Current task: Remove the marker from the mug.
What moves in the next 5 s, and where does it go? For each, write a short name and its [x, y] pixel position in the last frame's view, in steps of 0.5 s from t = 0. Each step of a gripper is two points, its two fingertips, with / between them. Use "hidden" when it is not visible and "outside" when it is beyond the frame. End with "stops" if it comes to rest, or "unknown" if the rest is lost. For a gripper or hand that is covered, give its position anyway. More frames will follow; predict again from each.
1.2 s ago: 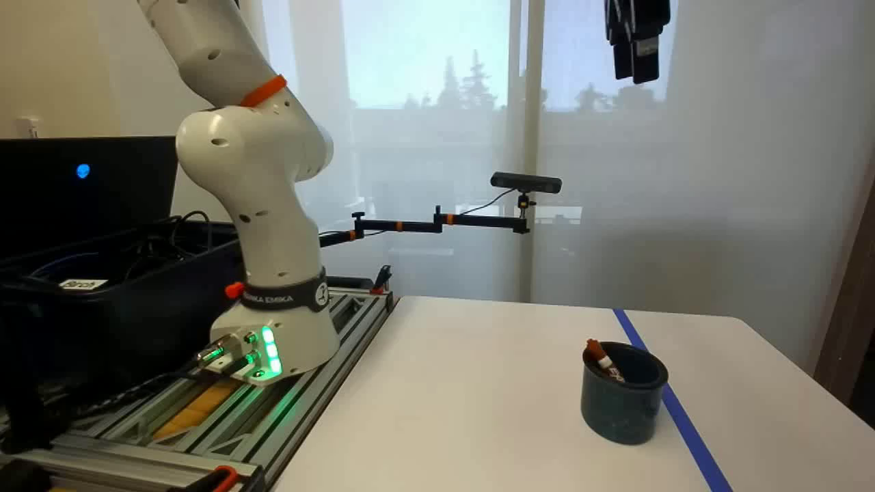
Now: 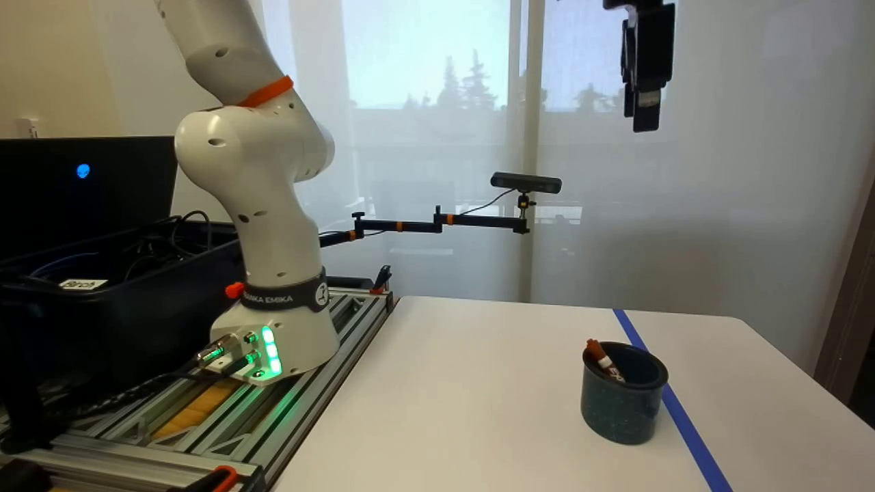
gripper: [646, 133]/[634, 119] [627, 214]/[634, 186] [607, 265]/[624, 231] [592, 310]/[614, 276] [587, 334]/[609, 301] [581, 344]/[600, 317] [582, 351]/[600, 326] [584, 356]/[600, 334] [581, 358]/[590, 345] [584, 355]/[589, 348] [588, 350]/[593, 343]

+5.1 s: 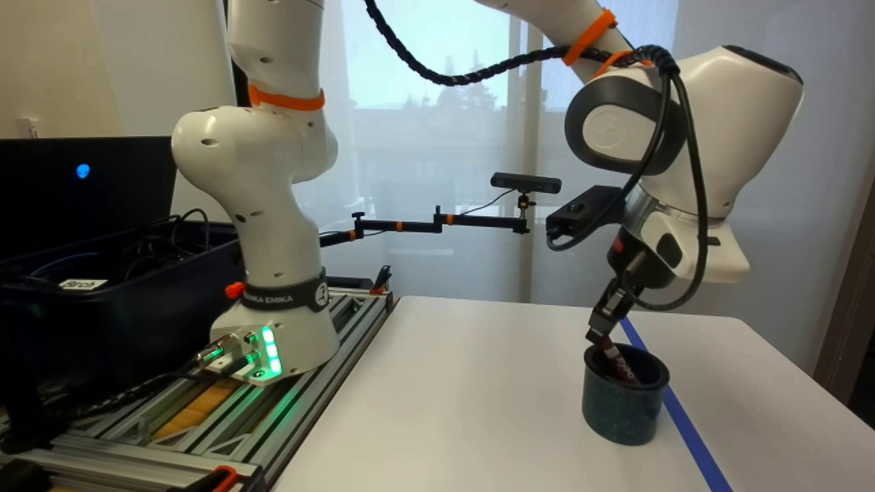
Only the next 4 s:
brown-capped marker: [621, 365] [614, 317] [602, 283] [574, 293] [560, 321] [547, 350] [538, 373] [542, 399] [542, 398]
gripper: [592, 343]/[597, 336] [595, 290]/[599, 284] [572, 257]/[573, 252] [547, 279]/[546, 273] [528, 314]/[527, 307] [514, 346]/[513, 339] [508, 362]/[505, 350] [529, 342]/[518, 314] [564, 291]/[559, 266]

